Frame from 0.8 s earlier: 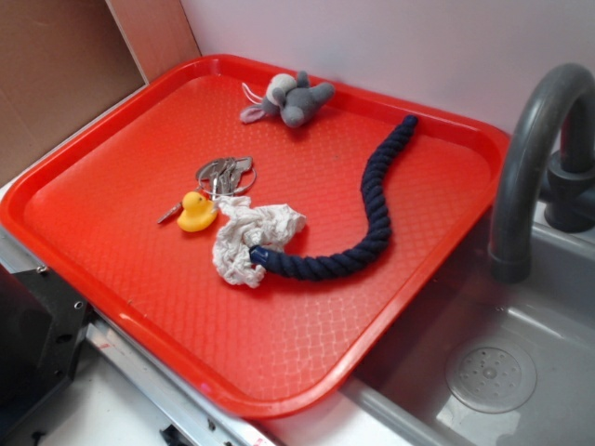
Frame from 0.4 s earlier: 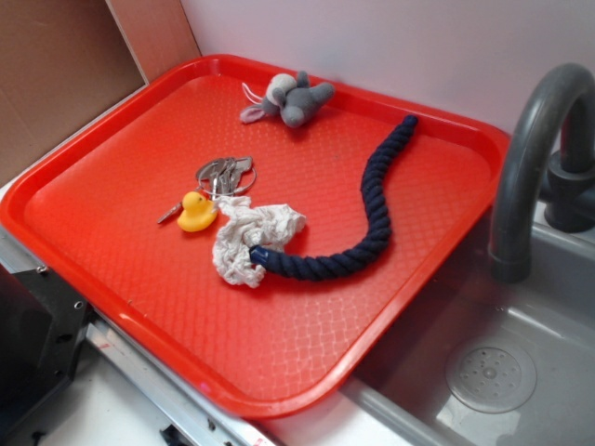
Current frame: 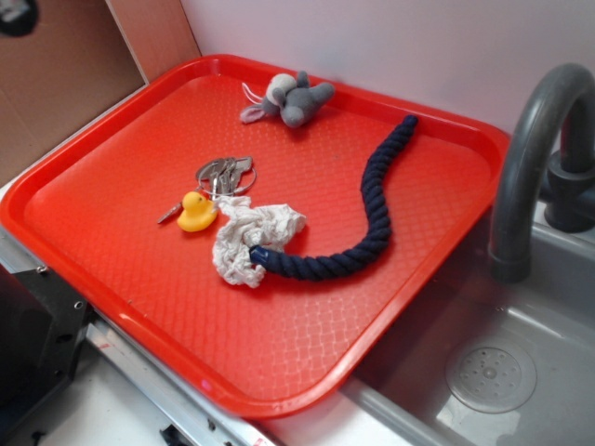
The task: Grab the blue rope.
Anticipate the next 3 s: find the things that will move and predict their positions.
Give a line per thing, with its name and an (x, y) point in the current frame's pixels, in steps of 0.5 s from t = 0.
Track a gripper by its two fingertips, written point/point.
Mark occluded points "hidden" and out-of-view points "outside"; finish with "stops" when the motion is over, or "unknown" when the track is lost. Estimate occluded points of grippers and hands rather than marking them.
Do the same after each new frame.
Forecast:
robot's right gripper: outside/(28, 30) (89, 70)/(163, 50) (218, 100)/(296, 75) (319, 153)/(396, 134) (361, 177)/(433, 164) (387, 178)/(427, 173) (373, 175)/(402, 173)

